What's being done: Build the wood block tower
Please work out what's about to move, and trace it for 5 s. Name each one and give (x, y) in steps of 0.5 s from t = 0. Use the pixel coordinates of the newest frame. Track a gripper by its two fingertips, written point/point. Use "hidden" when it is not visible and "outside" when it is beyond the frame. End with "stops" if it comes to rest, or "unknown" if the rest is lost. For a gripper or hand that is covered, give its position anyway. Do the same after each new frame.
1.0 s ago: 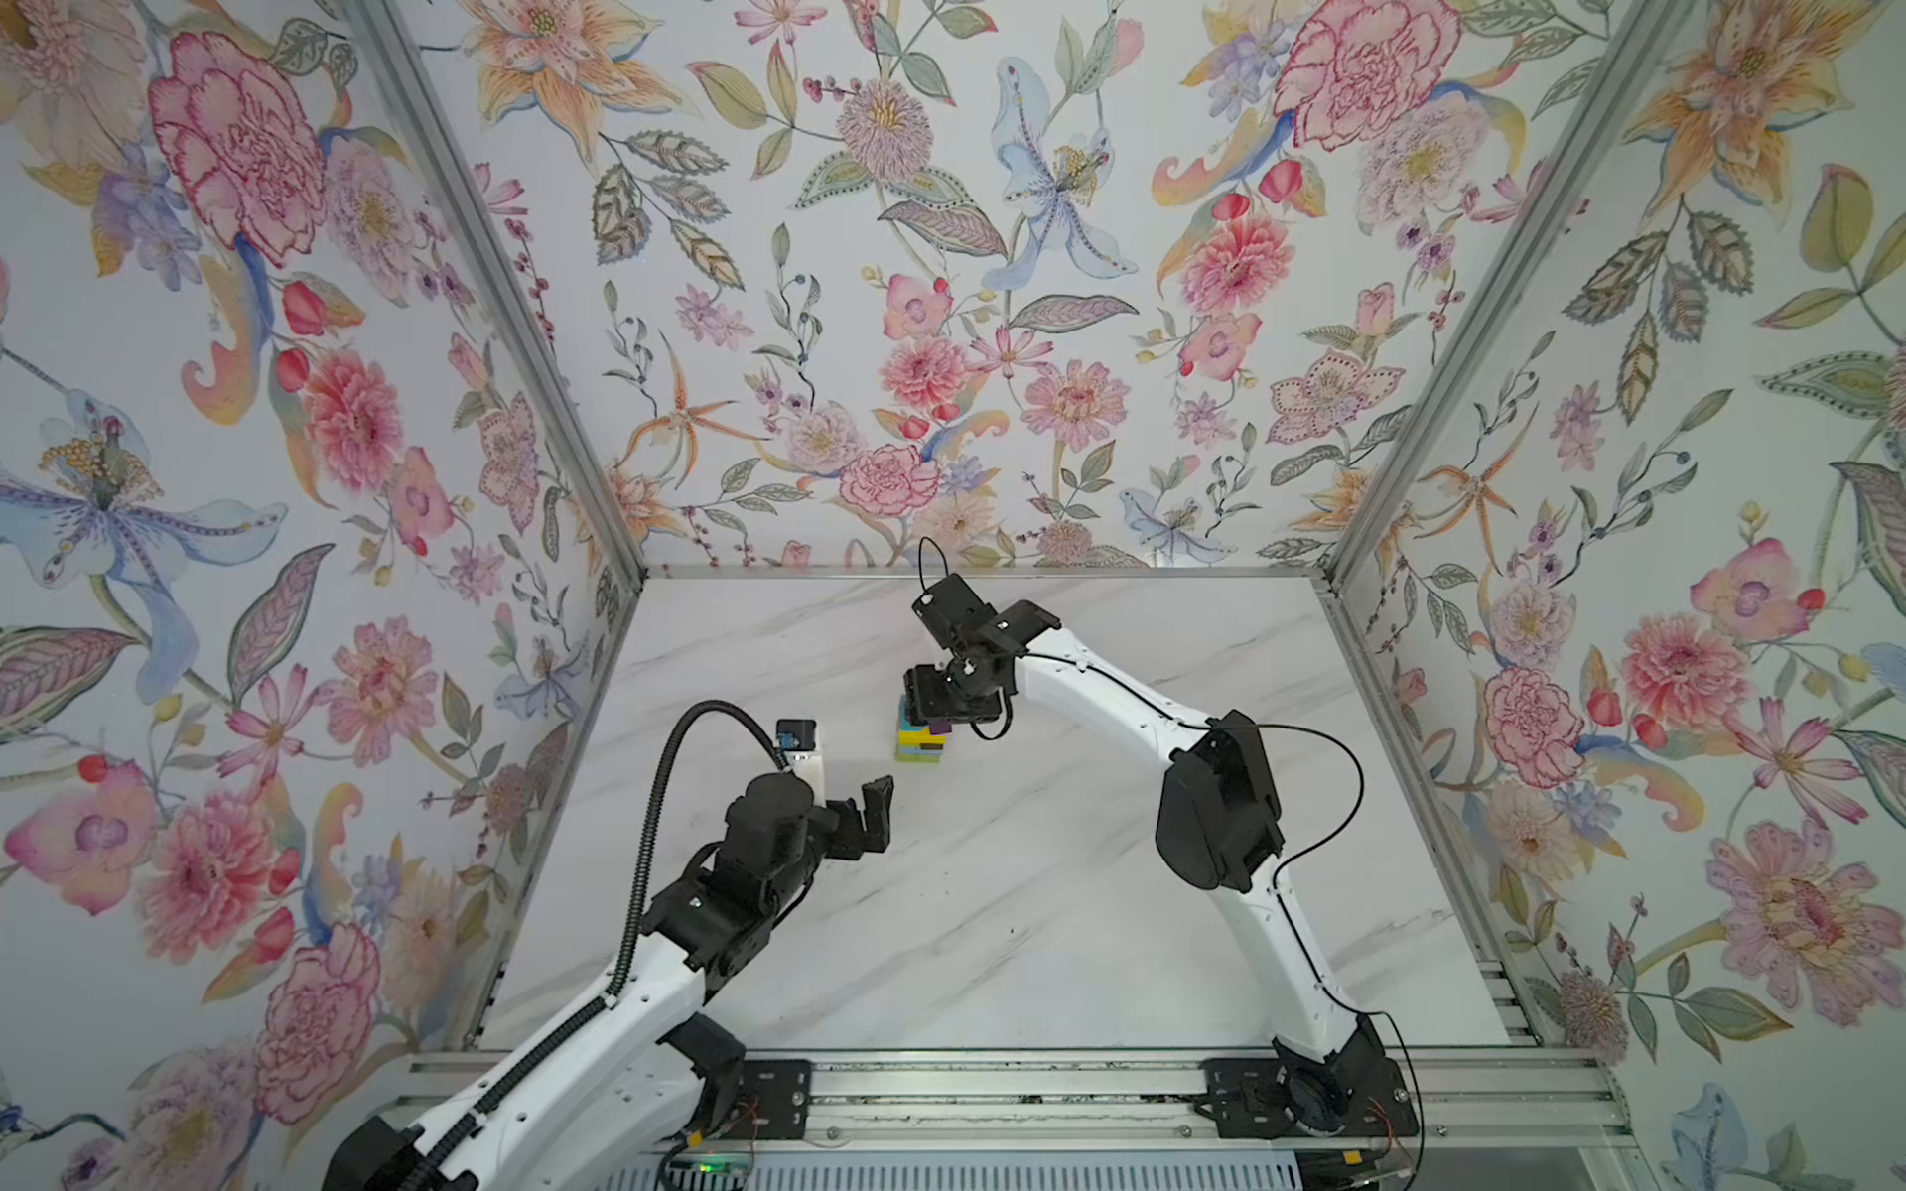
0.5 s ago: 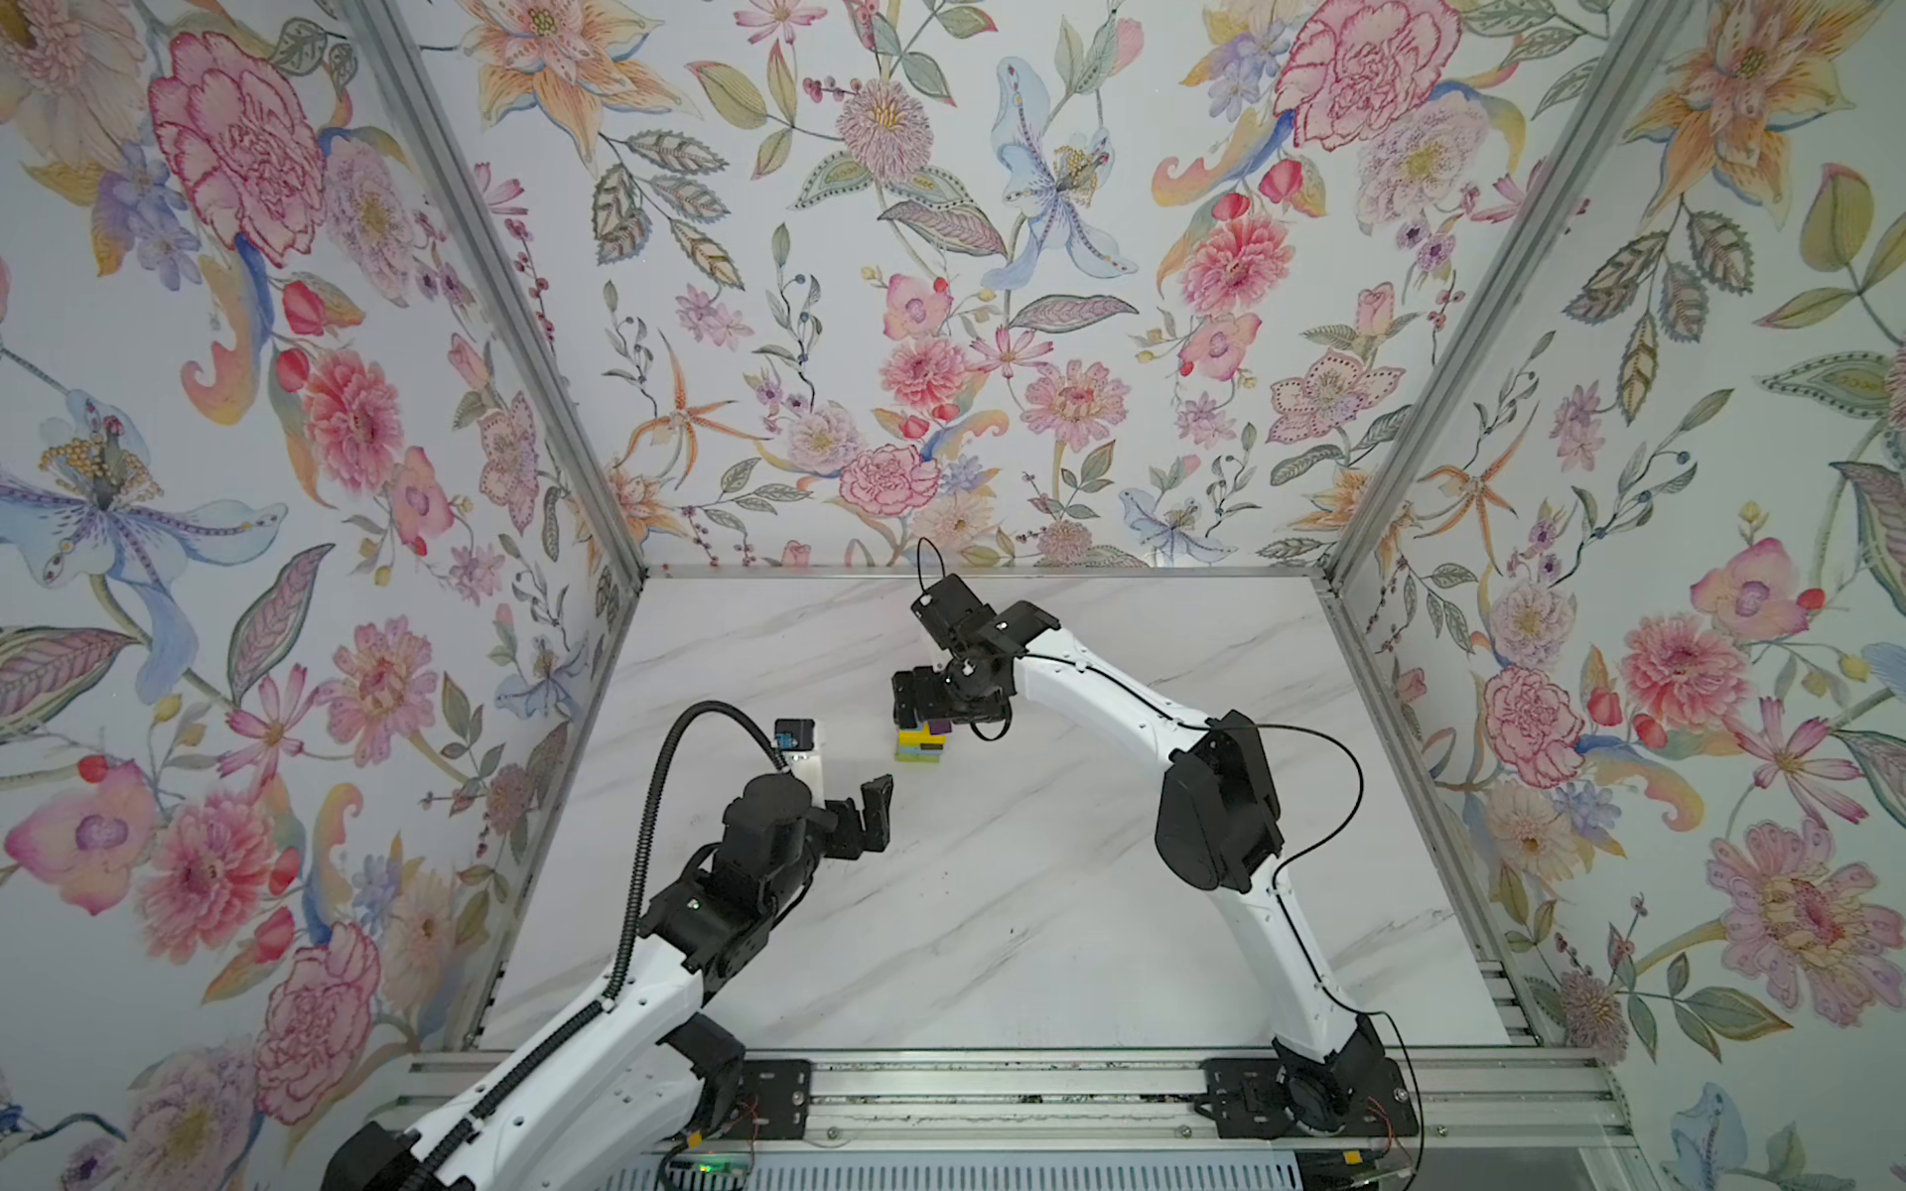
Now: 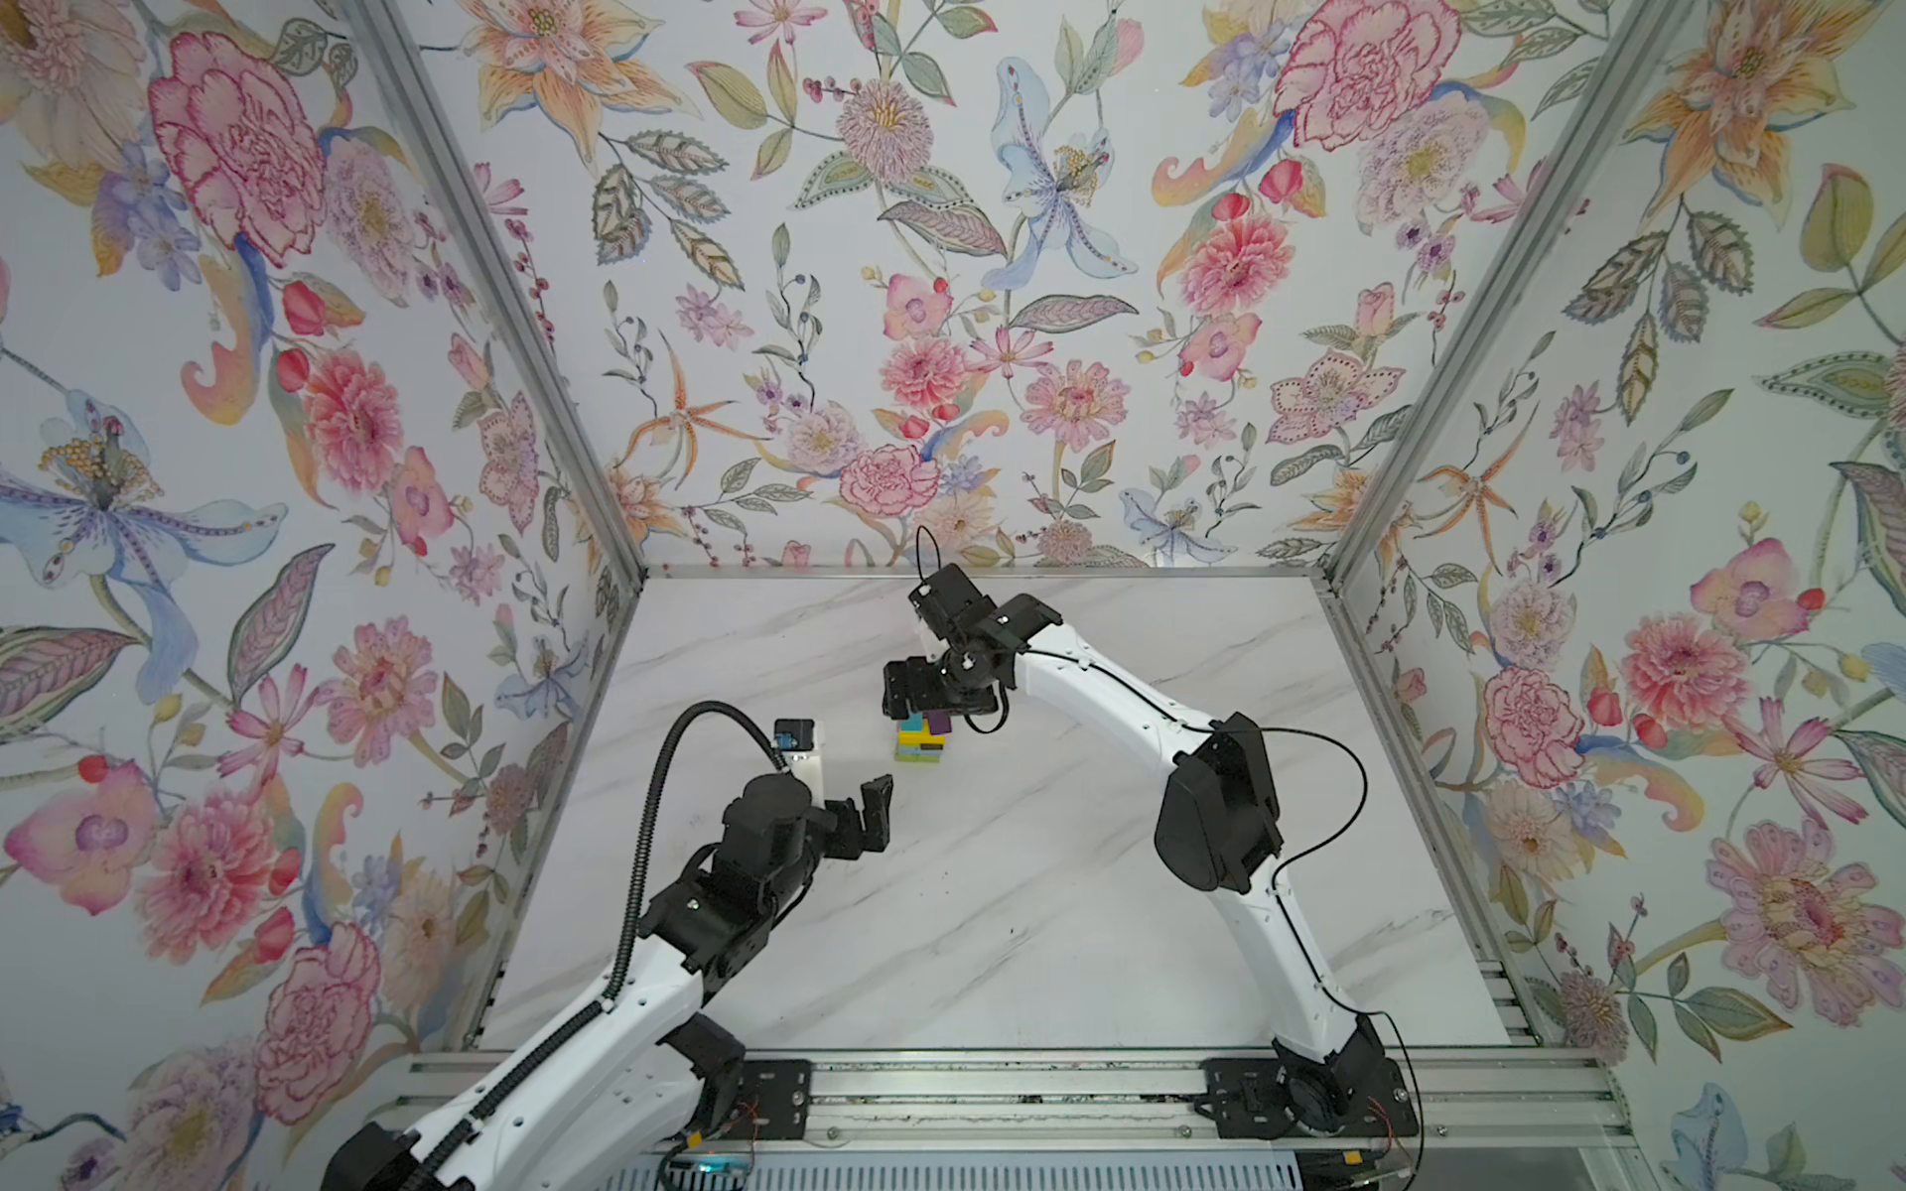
robot's left gripper: (822, 785)/(891, 778) (822, 784)/(891, 777) (821, 784)/(890, 777) (821, 783)/(890, 777) (821, 783)/(890, 777) (821, 784)/(890, 777) (820, 784)/(888, 776) (819, 784)/(888, 776) (819, 784)/(888, 776) (800, 771)/(873, 760) (752, 736)/(831, 727)
robot's right gripper: (884, 709)/(946, 705) (883, 710)/(946, 707) (887, 715)/(950, 711) (891, 714)/(953, 710) (887, 717)/(949, 714) (882, 714)/(944, 711) (882, 714)/(944, 712) (881, 713)/(943, 710) (890, 708)/(955, 706) (1042, 681)/(1113, 682) (1183, 746)/(1260, 759)

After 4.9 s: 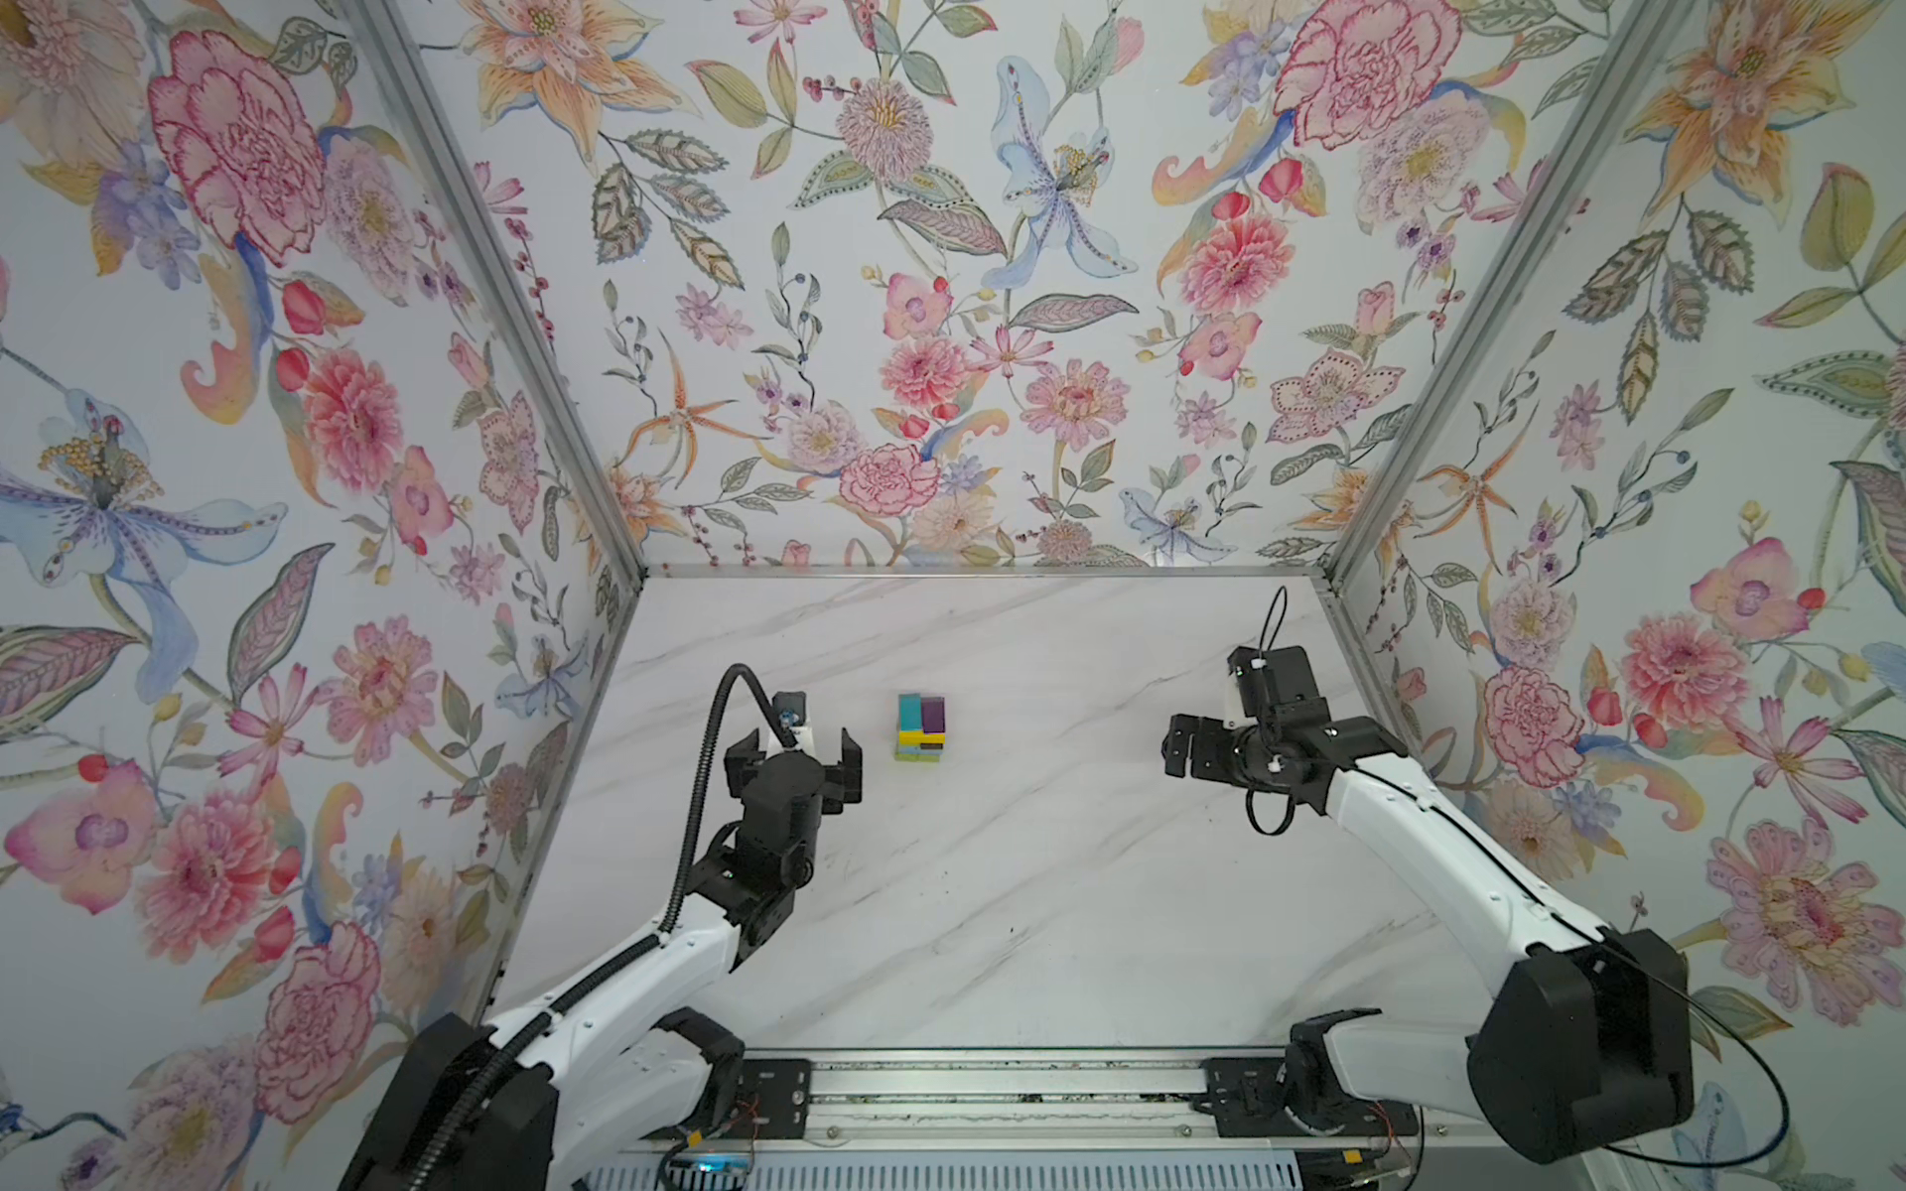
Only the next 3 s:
robot's left gripper: (767, 740)/(845, 731) (697, 722)/(776, 708) (680, 729)/(756, 713) stops
robot's right gripper: (1163, 749)/(1238, 761) (1195, 765)/(1270, 775) (1211, 742)/(1286, 751) (1217, 733)/(1292, 741) stops

